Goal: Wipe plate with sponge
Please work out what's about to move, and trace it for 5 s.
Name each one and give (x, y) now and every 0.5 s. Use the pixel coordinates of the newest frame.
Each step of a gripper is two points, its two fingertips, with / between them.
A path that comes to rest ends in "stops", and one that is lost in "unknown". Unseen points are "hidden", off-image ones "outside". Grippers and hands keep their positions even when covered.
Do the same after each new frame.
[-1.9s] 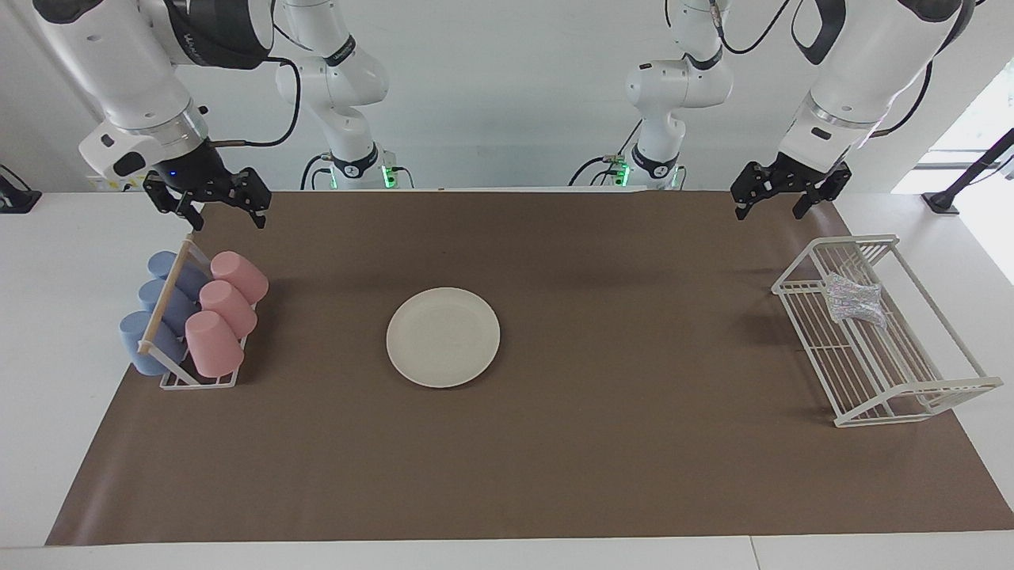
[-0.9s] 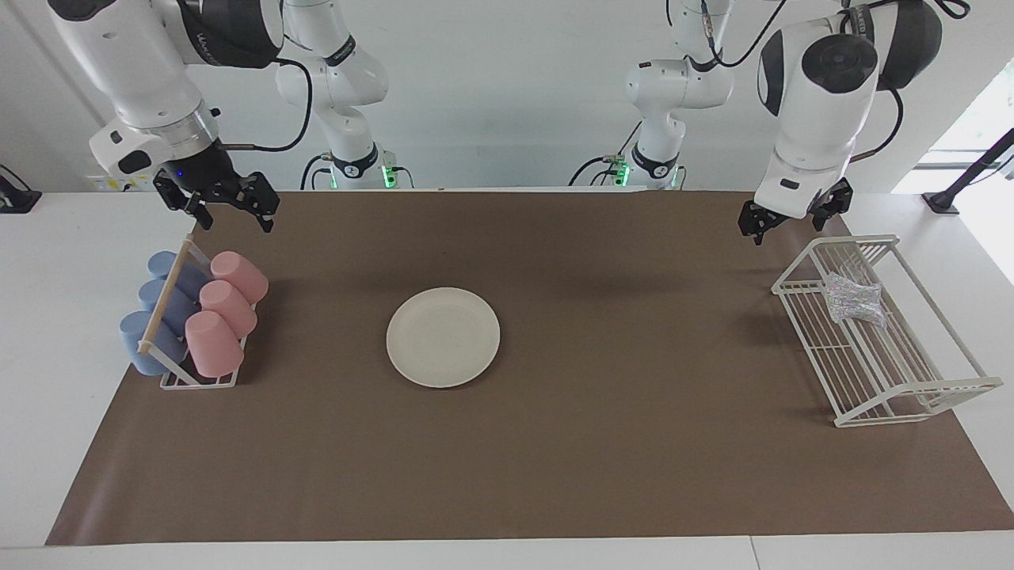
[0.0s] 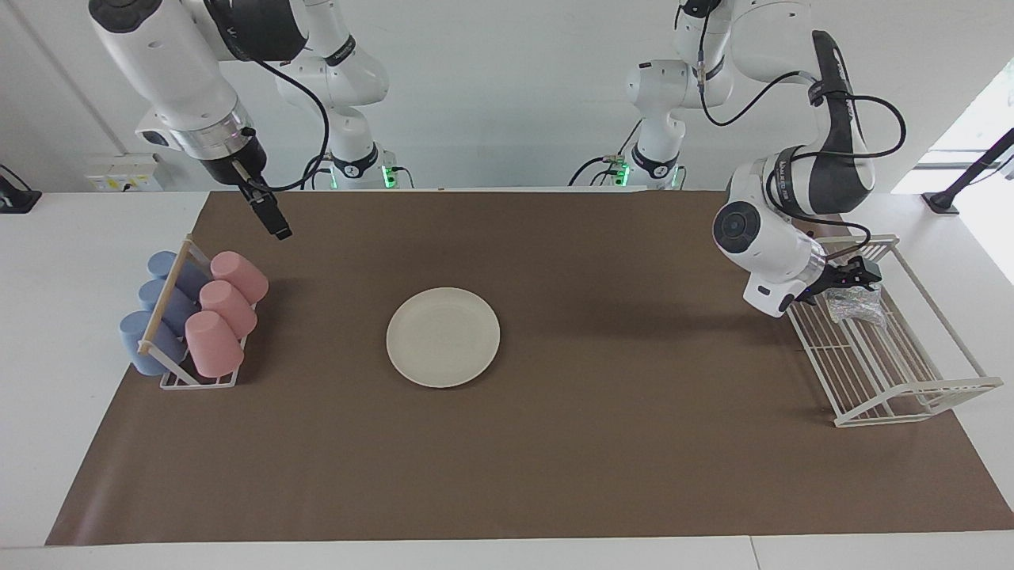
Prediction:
silver-grey sponge: (854, 299) (855, 301) (856, 302) (811, 287) (732, 259) (666, 240) (607, 218) (567, 204) stops
robot's left gripper: (817, 297)/(871, 281) (827, 301)/(859, 291) (845, 299)/(848, 298) (808, 274)/(811, 272) (740, 247)/(743, 246) (667, 227)/(668, 227) (622, 210)/(623, 211) (581, 195)/(581, 196) stops
robot's right gripper: (261, 200)/(284, 235) (299, 190)/(308, 231) (311, 188)/(319, 230) (334, 185)/(336, 227) (367, 188)/(370, 228) (426, 181)/(419, 220) (457, 171)/(450, 208) (504, 175)/(497, 208) (537, 173)/(532, 204) (550, 180)/(547, 210) (552, 194)/(551, 204)

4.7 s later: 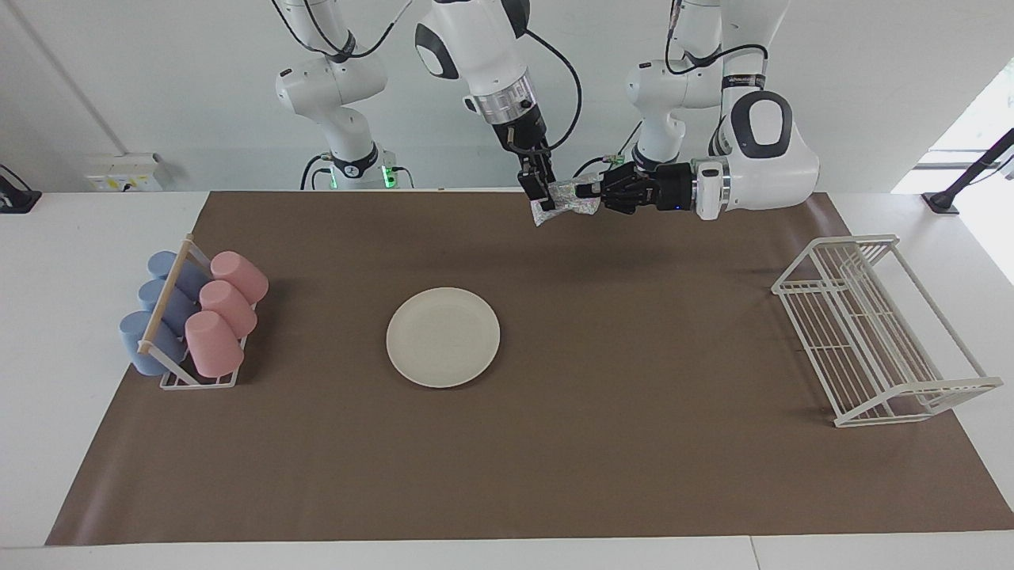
silver-grey sponge: (564, 201) (564, 200) (560, 202) (525, 227) (486, 288) (469, 311) (432, 325) (417, 331) (463, 322) (427, 336) (440, 331)
robot's left gripper: (579, 191)/(580, 192) (579, 188)/(579, 190) (580, 179)/(582, 193) (593, 175)/(604, 199) (609, 199)/(630, 217) (650, 218)/(680, 230) (668, 226)/(704, 235) (677, 230)/(716, 238) (677, 230)/(716, 238) (680, 232)/(719, 239) (689, 235)/(730, 240)
robot's right gripper: (552, 186)/(549, 209) (551, 198)/(551, 201) (548, 200)/(548, 203) (496, 237)/(497, 240) (469, 306)/(470, 309) (450, 315)/(451, 318) (421, 331)/(423, 334) (418, 334)/(419, 337) (453, 330)/(455, 332) (412, 346)/(413, 349) (448, 333)/(449, 335)

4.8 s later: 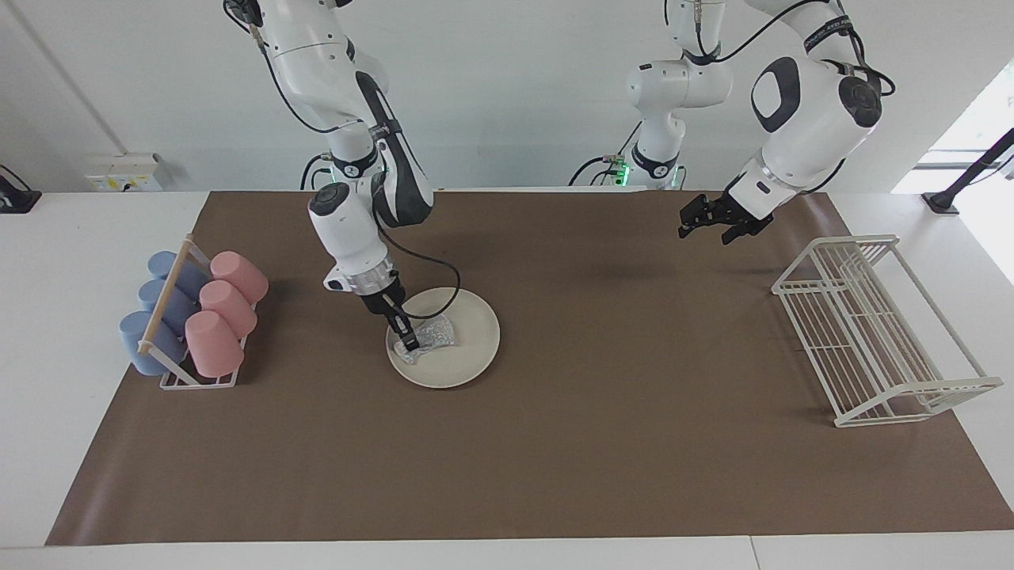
silver-grey sponge: (425, 337) (467, 320) (474, 281) (484, 237) (520, 192) (543, 193) (542, 195) (541, 195) (539, 195) (547, 199) (561, 207)
robot's left gripper: (689, 235)/(730, 239) (689, 235)/(730, 240) (689, 235)/(730, 239) (675, 235)/(715, 238) (636, 221)/(660, 228) (609, 206)/(620, 213) (575, 202)/(585, 213) (563, 197)/(567, 202) (563, 197)/(563, 198) (567, 199)/(568, 199) (599, 216)/(600, 217)
robot's right gripper: (428, 341)/(430, 343) (457, 328)/(458, 331) (464, 283)/(465, 287) (465, 217)/(467, 221) (518, 191)/(519, 194) (526, 196)/(526, 200) (526, 196)/(526, 200) (525, 197)/(525, 200) (522, 196)/(523, 201) (495, 183)/(507, 213) (433, 206)/(467, 228)

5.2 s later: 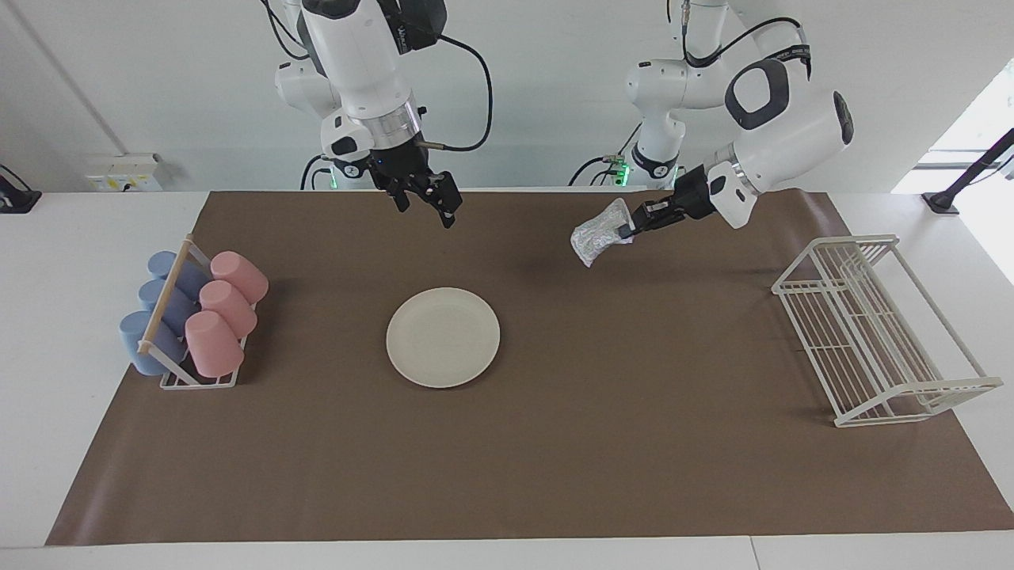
silver-grey sponge: (602, 233) (682, 258) (775, 271) (855, 283) (878, 293) (872, 299) (866, 304) (859, 304) stops
robot's left gripper: (620, 231)/(622, 231) (695, 256)/(697, 255) (784, 256)/(786, 255) (863, 263)/(866, 262) (878, 281)/(881, 280) (857, 295)/(859, 293) (851, 300)/(854, 298) (832, 313)/(866, 287) (818, 318)/(861, 283) (791, 313)/(833, 277) (770, 305)/(809, 275)
robot's right gripper: (408, 210)/(449, 225) (379, 218)/(430, 219) (329, 224)/(384, 218) (278, 225)/(333, 218) (251, 237)/(308, 227) (228, 237)/(284, 232) (225, 235)/(280, 234) (214, 233)/(270, 233) stops

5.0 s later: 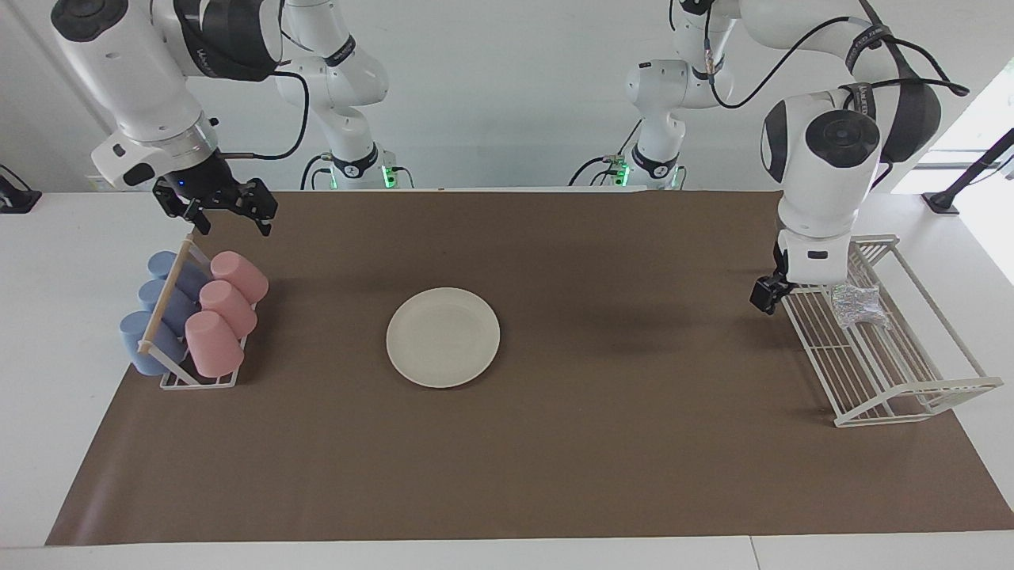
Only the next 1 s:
robot's left gripper: (771, 307)/(810, 276) (746, 256)/(790, 238) (732, 203)/(784, 198)

